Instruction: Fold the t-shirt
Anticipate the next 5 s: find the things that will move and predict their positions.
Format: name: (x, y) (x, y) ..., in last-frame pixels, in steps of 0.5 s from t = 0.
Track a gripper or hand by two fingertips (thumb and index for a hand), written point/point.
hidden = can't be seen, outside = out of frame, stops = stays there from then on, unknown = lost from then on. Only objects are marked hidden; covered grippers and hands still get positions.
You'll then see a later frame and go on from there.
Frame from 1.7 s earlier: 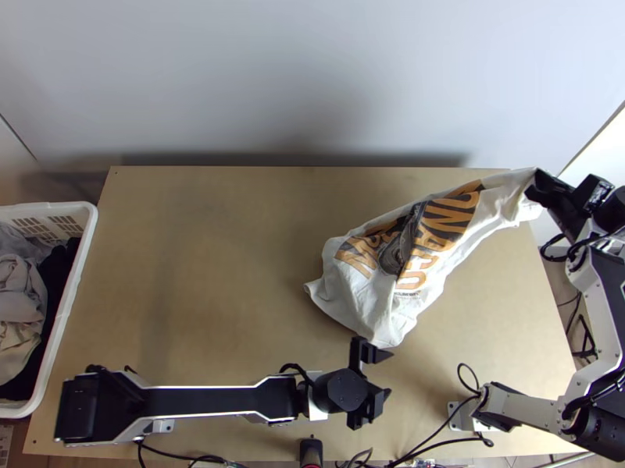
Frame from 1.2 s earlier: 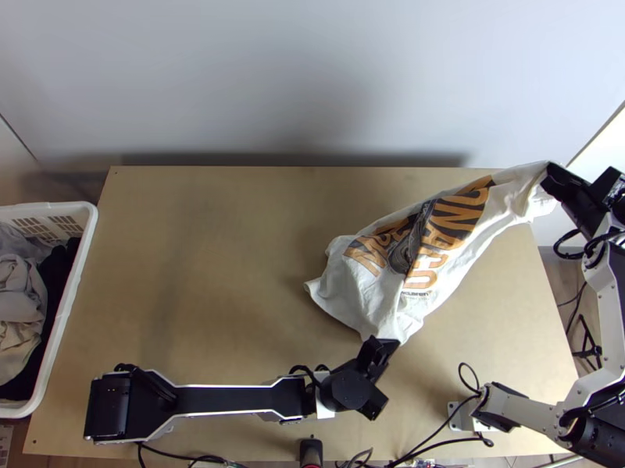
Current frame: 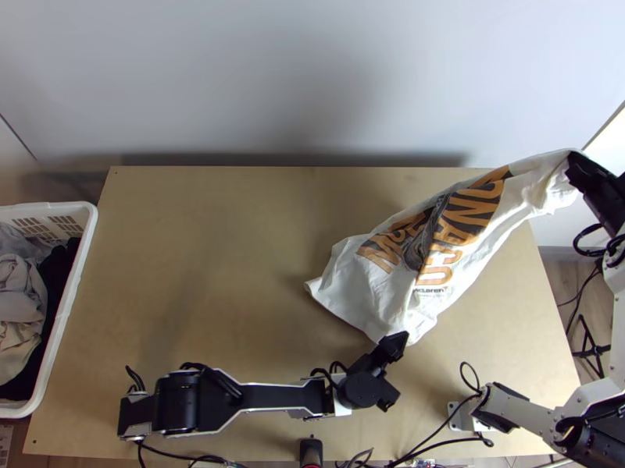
white t-shirt with orange print: (430, 247) (433, 245) (437, 241) (413, 205) (382, 162) (355, 131) (342, 124) (340, 149) (334, 203) (329, 258) (326, 283)
robot's left gripper: (410, 335)/(394, 348) (411, 329)/(411, 329) (391, 311)/(391, 311) (347, 253)/(347, 253) (259, 139)/(259, 139) (85, 48)/(85, 48) (64, 42)/(64, 42) (83, 39)/(83, 39) (70, 51)/(70, 51) (33, 111)/(33, 111) (161, 223)/(161, 223)
robot's right gripper: (568, 149)/(569, 149) (573, 146)/(573, 146) (569, 141)/(569, 141) (557, 130)/(558, 130) (615, 61)/(616, 61) outside outside outside outside (617, 104)/(617, 104) (485, 152)/(485, 152)

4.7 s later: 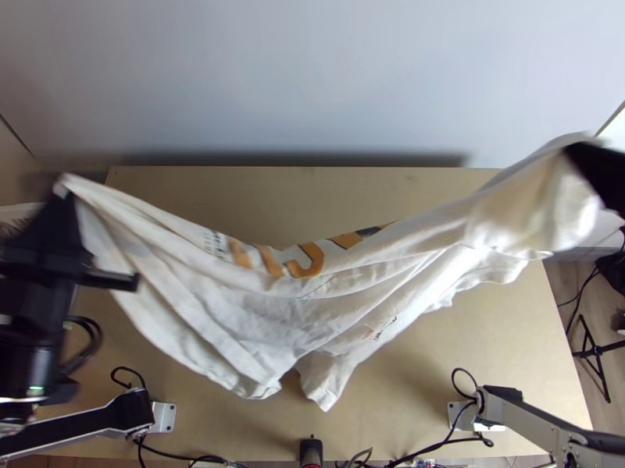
white t-shirt with orange print: (327, 280) (325, 286) (322, 286) (320, 286) (318, 285) stops
robot's left gripper: (85, 166)/(85, 166) (198, 232)/(198, 232) (192, 213)/(193, 213) (166, 222)/(202, 235) (171, 260)/(201, 283) (188, 261)/(207, 289) (225, 285)/(231, 309) (234, 259)/(235, 280) (239, 265)/(238, 286) (239, 268)/(233, 287) (247, 255)/(243, 272)
robot's right gripper: (559, 135)/(559, 135) (444, 164)/(444, 164) (403, 187)/(408, 187) (397, 190)/(427, 194) (389, 197)/(419, 200) (379, 199)/(409, 202) (381, 197)/(411, 203) (390, 195)/(420, 202) (393, 191)/(422, 199) (401, 188)/(430, 197) (401, 187)/(430, 196)

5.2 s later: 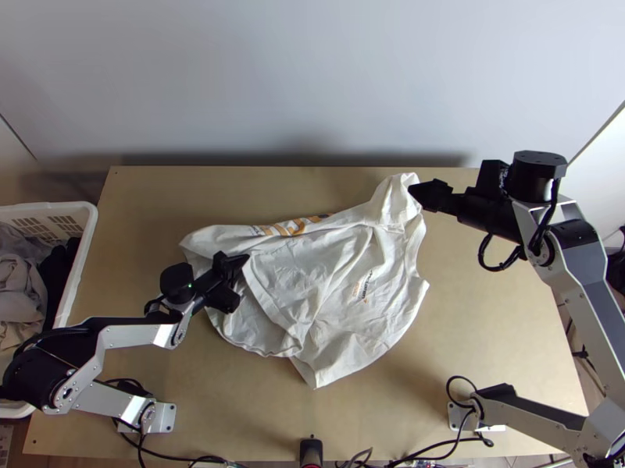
white t-shirt with orange print: (314, 283) (314, 283) (307, 266) (295, 258) (289, 254) (287, 254) (287, 257) stops
human hand: outside outside outside (166, 466)/(175, 445) (178, 466)/(181, 444) outside (158, 466)/(161, 449) outside outside outside outside
robot's left gripper: (251, 258)/(250, 260) (248, 238)/(248, 238) (219, 179)/(219, 179) (183, 150)/(183, 150) (161, 122)/(183, 143) (138, 133)/(166, 157) (117, 136)/(142, 159) (184, 164)/(192, 190) (172, 197)/(176, 220) (150, 191)/(158, 214) (163, 232)/(183, 262)
robot's right gripper: (404, 187)/(433, 196) (406, 184)/(435, 194) (402, 187)/(431, 196) (401, 195)/(430, 203) (396, 203)/(425, 210) (396, 218)/(425, 224) (394, 226)/(424, 232) (400, 229)/(428, 235) (402, 229)/(430, 236) (399, 223)/(426, 230) (394, 250)/(423, 259)

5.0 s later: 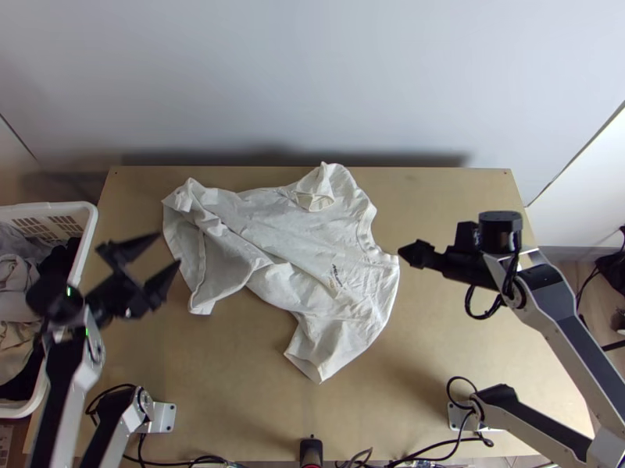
robot's left gripper: (163, 232)/(183, 262) (172, 280)/(192, 309) (181, 296)/(199, 325) (174, 301)/(186, 328) (196, 312)/(198, 340) (203, 296)/(202, 325) (204, 285)/(202, 313) (202, 295)/(201, 297) (197, 311)/(197, 311) (180, 304)/(180, 305) (175, 300)/(175, 300)
robot's right gripper: (394, 250)/(423, 259) (387, 283)/(416, 291) (379, 288)/(408, 297) (375, 283)/(401, 295) (375, 277)/(399, 292) (376, 276)/(399, 292) (379, 276)/(400, 292) (382, 271)/(403, 288) (376, 270)/(398, 287) (370, 292)/(396, 306) (371, 300)/(398, 312)

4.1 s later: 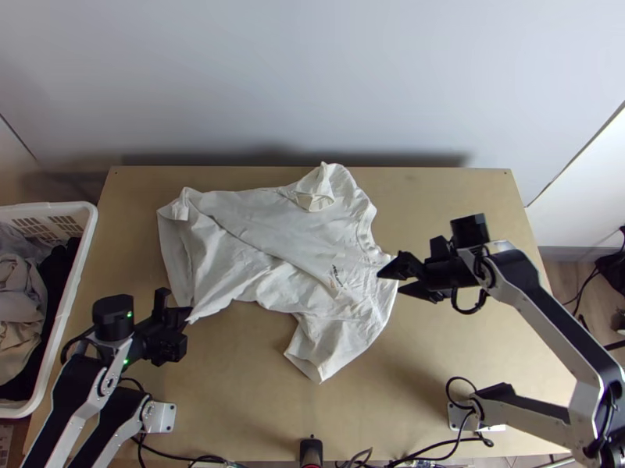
white t-shirt with orange print: (285, 262) (285, 263) (284, 263) (284, 263) (287, 265) (303, 273) (302, 287) (298, 292) stops
robot's left gripper: (195, 312)/(194, 312) (178, 303)/(178, 303) (176, 299)/(176, 300) (176, 297)/(176, 298) (173, 287)/(173, 287) (171, 280)/(172, 280) (181, 316)/(181, 317) (171, 300)/(188, 331) (158, 279)/(174, 307) (197, 316)/(188, 340) (206, 365)/(186, 385)
robot's right gripper: (374, 275)/(397, 291) (370, 296)/(397, 309) (370, 298)/(396, 310) (369, 297)/(384, 303) (386, 307)/(387, 308) (417, 321)/(417, 321) (409, 346)/(410, 346) (403, 336)/(425, 338) (413, 305)/(437, 310) (396, 300)/(420, 304) (383, 303)/(403, 308)

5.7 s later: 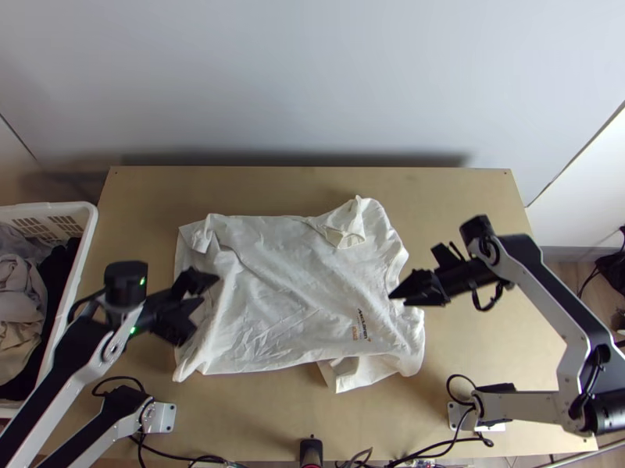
robot's left gripper: (220, 276)/(204, 299) (204, 226)/(197, 252) (202, 226)/(193, 251) (197, 231)/(187, 256) (205, 225)/(196, 248) (198, 224)/(198, 225) (198, 223)/(198, 223) (202, 219)/(202, 220) (177, 204)/(177, 205) (166, 196)/(166, 196) (167, 202)/(167, 203)
robot's right gripper: (384, 296)/(401, 304) (359, 276)/(378, 284) (350, 270)/(370, 279) (348, 273)/(368, 282) (350, 264)/(370, 274) (353, 236)/(374, 248) (344, 213)/(368, 223) (355, 217)/(358, 218) (380, 208)/(381, 208) (383, 206)/(384, 206) (382, 218)/(383, 218)

